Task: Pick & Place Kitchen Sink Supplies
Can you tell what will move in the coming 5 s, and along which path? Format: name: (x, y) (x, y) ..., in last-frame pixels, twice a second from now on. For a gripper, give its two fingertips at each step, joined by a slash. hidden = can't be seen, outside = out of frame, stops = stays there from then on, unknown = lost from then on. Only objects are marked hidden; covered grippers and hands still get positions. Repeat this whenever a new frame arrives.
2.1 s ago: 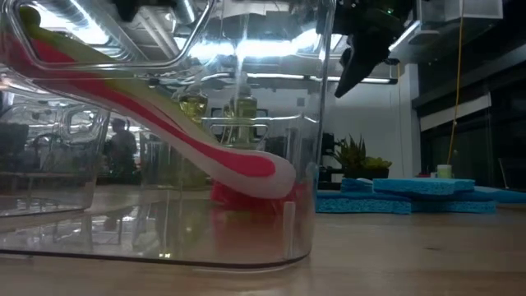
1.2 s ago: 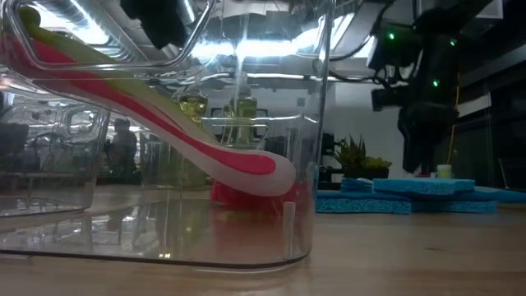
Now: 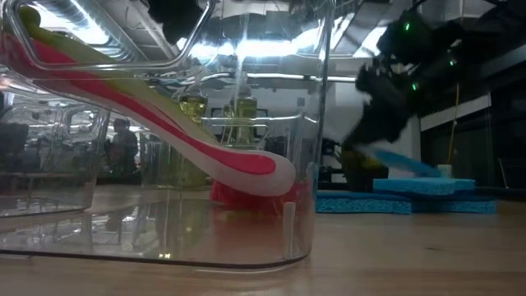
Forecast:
blue dish brush: (386, 158) (339, 54) (368, 13) (357, 10) (349, 10) (342, 15) (320, 25) (181, 13) hidden (171, 41) (174, 66)
blue sponge: (423, 187) (393, 185) stops
robot's left gripper: (219, 38)/(219, 38) outside outside outside outside outside (276, 3)/outside outside outside (96, 20)/(94, 3) (94, 36)/(91, 11)
robot's right gripper: (344, 148)/(345, 149) (317, 29)/(316, 33) outside outside outside outside outside/(291, 0) (302, 45)/(290, 68) (302, 66)/(293, 86) (303, 76)/(296, 96) (303, 76)/(296, 96)

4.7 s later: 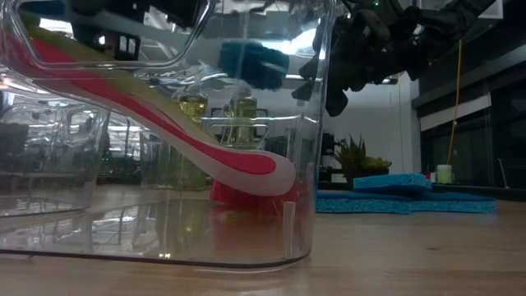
blue dish brush: (171, 41) (176, 82) (181, 123) (182, 132) (182, 132) (168, 127) (240, 136) (246, 138) stops
clear plastic bin: (158, 119) (158, 119) (158, 119) (158, 119) (158, 119) (175, 130) (272, 149) (282, 153) stops
red dish brush: (160, 125) (160, 125) (160, 125) (160, 125) (160, 125) (152, 125) (238, 145) (247, 147) stops
green dish brush: (155, 107) (155, 107) (155, 107) (155, 107) (155, 107) (156, 115) (235, 146) (243, 149) stops
blue sponge: (392, 183) (392, 183) (392, 183) (392, 183) (392, 183) (396, 183) (431, 183) (436, 184) stops
blue sponge: (358, 203) (358, 203) (358, 203) (358, 203) (358, 203) (359, 203) (399, 203) (406, 203) stops
blue sponge: (445, 202) (445, 202) (445, 202) (445, 202) (445, 202) (449, 202) (473, 201) stops
robot's left gripper: (84, 33)/(82, 16) (108, 32)/outside outside (200, 44)/(199, 42) (216, 119)/(216, 119) (269, 132)/(269, 132) (311, 131)/(311, 131) (299, 35)/(299, 35) (202, 16)/(202, 16) (157, 32)/(157, 32) (149, 59)/(149, 59)
robot's right gripper: (303, 76)/(296, 96) (303, 76)/(296, 96) (303, 77)/(296, 96) (328, 42)/(316, 64) (372, 4)/(371, 5) (381, 3)/(380, 4) (378, 17)/(378, 19) (380, 39)/(380, 40) (378, 61)/(378, 62) (368, 57)/(367, 57) (362, 62)/(362, 62)

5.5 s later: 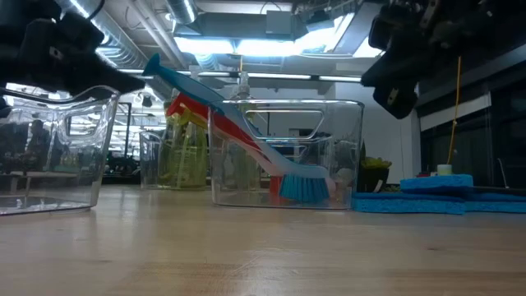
blue sponge: (437, 184) (437, 184) (437, 184) (437, 184) (437, 184) (438, 186) (433, 183) (397, 132) hidden hidden hidden
robot's left gripper: (143, 83)/(143, 83) (137, 102)/(137, 102) stops
robot's right gripper: (363, 83)/(362, 84) (407, 60)/(407, 61) (444, 93)/(444, 94) (444, 115)/(444, 115) (436, 150)/(434, 148) (438, 199)/(433, 184) (429, 193)/(429, 192) (410, 145)/(410, 145) outside outside outside

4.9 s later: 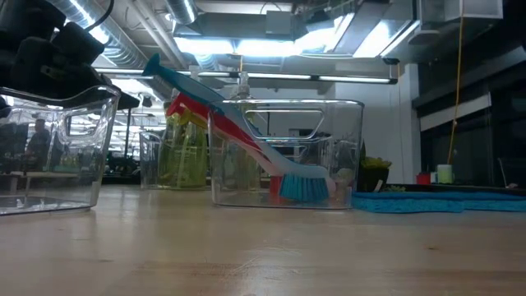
robot's right gripper: outside outside outside outside/(10, 14) outside outside (362, 40)/(356, 46) (412, 154)/(406, 151) (404, 166)/(398, 162) (417, 203)/(394, 188) (404, 217)/(391, 205)

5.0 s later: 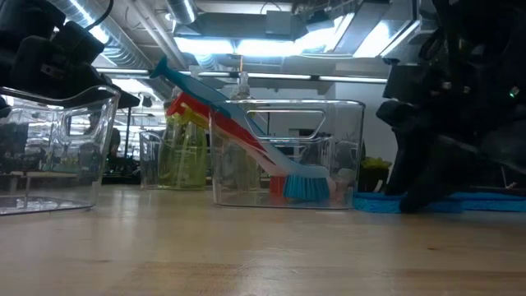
blue dish brush: (251, 138) (241, 138) (233, 138) stops
clear plastic bin: (287, 154) (271, 153) (258, 153) stops
red dish brush: (250, 147) (243, 148) (238, 149) stops
blue sponge: (408, 203) (406, 178) (393, 131) (320, 24) (217, 5) hidden hidden (35, 2) (39, 18) (33, 70) (15, 187)
robot's right gripper: (404, 217)/(391, 205) (392, 192)/(391, 192) (370, 89)/(369, 89) outside outside outside outside outside outside (33, 1)/(41, 3) (19, 29)/(41, 44)

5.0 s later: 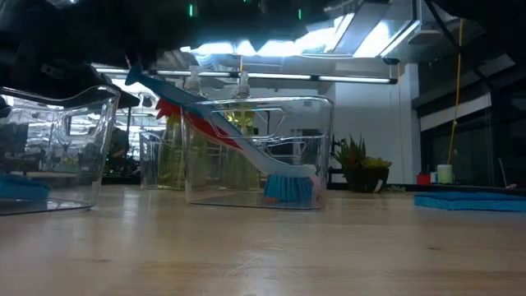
robot's right gripper: (19, 29)/(41, 44) outside/(5, 10) (70, 13)/(79, 33) outside/(235, 8) outside outside outside outside (481, 134)/(468, 133) (470, 156)/(460, 151) (490, 188)/(451, 170)

